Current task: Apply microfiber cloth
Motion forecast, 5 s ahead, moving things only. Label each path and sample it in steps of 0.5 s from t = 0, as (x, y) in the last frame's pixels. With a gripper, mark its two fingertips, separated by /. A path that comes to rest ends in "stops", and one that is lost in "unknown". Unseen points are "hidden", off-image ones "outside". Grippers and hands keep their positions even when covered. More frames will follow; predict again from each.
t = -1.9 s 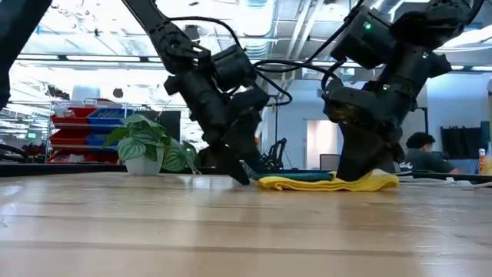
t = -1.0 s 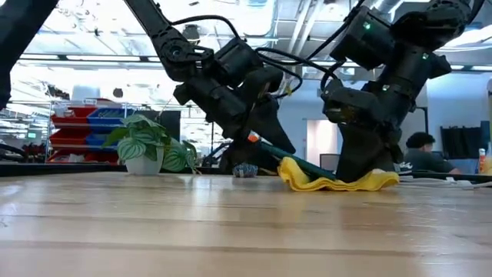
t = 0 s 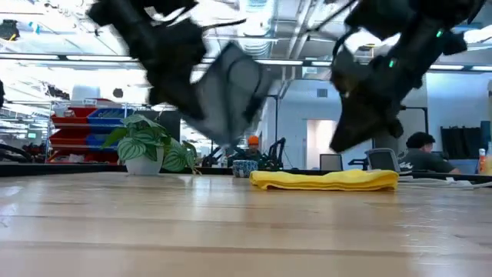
black tablet: (229, 94) (191, 38) (172, 21) (168, 40) (171, 59) (163, 58) (160, 60) stops
yellow microfiber cloth: (324, 180) (268, 179) (179, 181) (228, 132) (286, 161) (296, 171) (298, 174) (281, 173) (254, 165) (251, 154) (255, 159)
left gripper: (203, 118)/(198, 115) (180, 62)/(175, 60) (161, 46)/(156, 46) (153, 72)/(149, 71) (152, 90)/(147, 89) (144, 88)/(139, 86) stops
right gripper: (337, 152)/(331, 148) (284, 171)/(277, 168) (217, 171)/(210, 168) (242, 56)/(236, 52) (253, 76)/(247, 72) (282, 129)/(276, 126) (330, 139)/(315, 136) (317, 142)/(304, 141) (261, 120)/(255, 116) (261, 87)/(256, 84) (241, 53)/(237, 50)

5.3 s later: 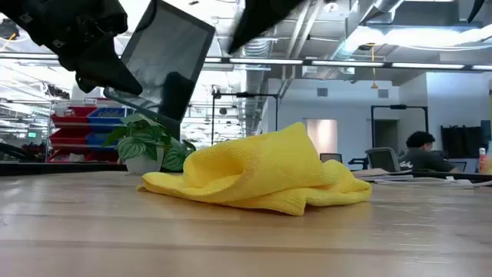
black tablet: (160, 62) (160, 62) (160, 62) (160, 62) (160, 62) (160, 62) (160, 62) (160, 62) (158, 57) (151, 52) (145, 56)
yellow microfiber cloth: (259, 175) (259, 175) (260, 175) (257, 169) (246, 153) (238, 147) (234, 174) (231, 175) (224, 153) (269, 85) (264, 72)
left gripper: (142, 92)/(138, 91) (142, 92)/(138, 91) (142, 92)/(138, 91) (142, 92)/(138, 91) (142, 92)/(138, 91) (142, 92)/(138, 91) (142, 92)/(138, 91) (142, 92)/(138, 91) (140, 87)/(136, 86) (133, 83)/(129, 82) (127, 86)/(123, 85)
right gripper: (233, 53)/(229, 51) (205, 114)/(198, 108) (209, 151)/(201, 141) (204, 150)/(197, 139) (189, 91)/(183, 83) (188, 58)/(181, 51) (233, 81)/(222, 74) (331, 185)/(304, 165) (310, 139)/(300, 131) outside (269, 29)/(264, 27)

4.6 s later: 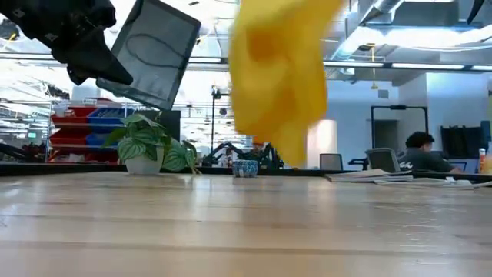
black tablet: (149, 52) (144, 57) (143, 58) (143, 58) (150, 57) (158, 56) (179, 69) (195, 87) (197, 80) stops
yellow microfiber cloth: (281, 69) (260, 72) (305, 165) (317, 188) (257, 184) (183, 180) (154, 178) stops
left gripper: (131, 82)/(127, 81) (126, 87)/(122, 86) (127, 88)/(122, 86) (127, 88)/(122, 86) (134, 87)/(129, 85) (143, 86)/(138, 84) (160, 102)/(156, 101) (173, 125)/(168, 123) (178, 118)/(173, 116) stops
right gripper: outside (269, 29)/(264, 27) (357, 138)/(347, 135) (311, 146)/(304, 142) (257, 102)/(250, 98) (211, 55)/(204, 48) outside outside outside outside outside

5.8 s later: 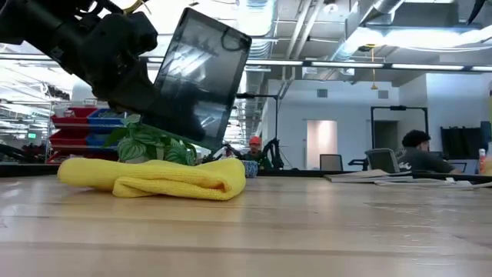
black tablet: (197, 80) (197, 80) (197, 80) (197, 79) (197, 79) (199, 80) (205, 85) (214, 72) stops
cleaner spray bottle: hidden hidden (401, 102) (388, 103) (376, 104) (368, 105) (368, 105) (351, 105) (331, 105) (314, 104) (301, 103)
left gripper: (178, 118)/(173, 116) (178, 118)/(173, 116) (178, 118)/(173, 116) (178, 117)/(174, 115) (179, 116)/(175, 114) (183, 116)/(178, 114) (192, 118)/(188, 116) (205, 103)/(199, 102) stops
right gripper: outside outside outside outside outside outside (404, 56)/(417, 24) (355, 45)/(361, 37) (343, 61)/(345, 13) (319, 42)/(325, 22) (295, 36)/(304, 40)

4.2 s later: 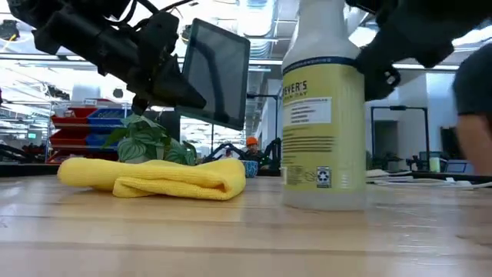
cleaner spray bottle: (323, 105) (308, 104) (296, 103) (295, 102) (298, 102) (314, 96) (314, 100) (310, 102) (316, 103) (316, 103) (308, 103)
right gripper: (338, 68)/(338, 4) (307, 25)/(317, 34) (287, 44)/(296, 45) (278, 16)/(288, 22) (280, 9)/(288, 16) (296, 2)/(303, 3) (295, 0)/(302, 0) (292, 0)/(299, 0) (300, 0)/(309, 3) outside outside

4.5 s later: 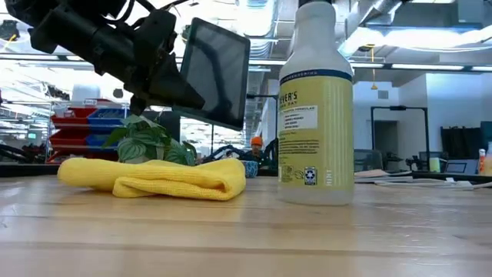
black tablet: (214, 74) (213, 75) (213, 75) (213, 76) (213, 76) (213, 76) (211, 73) (208, 66) (204, 60) (201, 55) (201, 55)
cleaner spray bottle: (316, 103) (308, 103) (300, 103) (292, 102) (293, 102) (303, 95) (321, 88) (326, 93) (331, 97) (334, 100) (334, 100)
left gripper: (204, 105)/(198, 105) (203, 106)/(197, 106) (202, 107)/(196, 107) (201, 109)/(195, 108) (201, 109)/(195, 108) (201, 109)/(195, 108) (200, 106)/(194, 106) (196, 101)/(190, 100) (192, 96)/(185, 95) (189, 92)/(183, 92) (189, 92)/(183, 92)
right gripper: outside outside outside (316, 23)/(323, 2) (288, 3)/(294, 26) (284, 2)/(290, 9) (294, 0)/(301, 0) outside outside outside outside

